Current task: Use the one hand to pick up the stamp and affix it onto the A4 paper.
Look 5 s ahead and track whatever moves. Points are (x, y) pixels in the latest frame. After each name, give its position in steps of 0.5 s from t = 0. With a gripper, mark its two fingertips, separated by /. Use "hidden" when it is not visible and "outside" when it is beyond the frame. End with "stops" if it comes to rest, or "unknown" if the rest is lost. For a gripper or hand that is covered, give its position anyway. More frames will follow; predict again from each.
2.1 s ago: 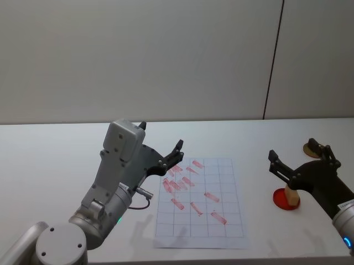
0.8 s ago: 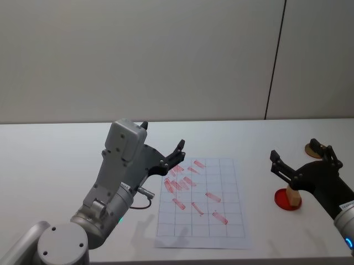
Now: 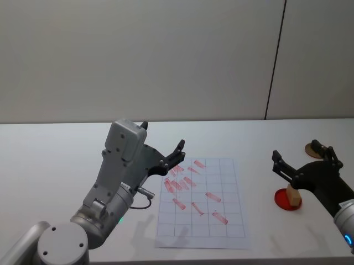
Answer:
wooden stamp: (294, 195) (294, 195) (293, 195) (293, 195) (293, 194) (292, 194) (292, 194) (293, 195) (291, 193) (281, 180) (272, 166)
robot's right gripper: (273, 155)/(310, 144) (276, 159)/(311, 151) (278, 166)/(312, 162) (282, 175)/(316, 175) (284, 184)/(317, 185) (280, 188)/(312, 187) (278, 192)/(300, 189) (283, 197)/(291, 196) (286, 198)/(293, 197) (285, 183)/(292, 182) (263, 167)/(270, 165)

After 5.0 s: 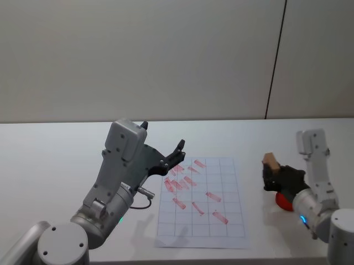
wooden stamp: (272, 166) (239, 184) (213, 199) (213, 203) (212, 206) (213, 207) (214, 207) (218, 187) (223, 161) (231, 143) (256, 153)
robot's right gripper: (263, 167)/(270, 165) (224, 181)/(230, 178) (206, 203)/(212, 200) (208, 206)/(215, 203) (207, 210)/(213, 207) (207, 213)/(213, 210) (209, 213)/(215, 210) (207, 196)/(213, 194) (204, 156)/(210, 153) (224, 142)/(232, 140) (255, 151)/(262, 149)

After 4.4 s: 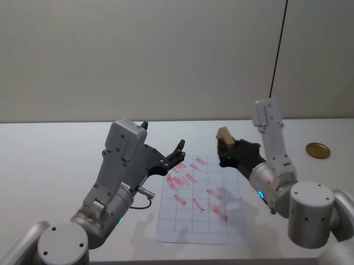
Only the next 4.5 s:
wooden stamp: (226, 141) (251, 151) (276, 161) (281, 175) (284, 184) (288, 190) (290, 194) stops
robot's right gripper: (218, 142)/(225, 140) (250, 149)/(258, 147) (269, 163)/(277, 161) (275, 177)/(282, 176) (279, 186)/(286, 185) (282, 192)/(289, 192) (275, 194)/(295, 191) (268, 179)/(300, 175) (267, 162)/(301, 156) (266, 156)/(301, 149)

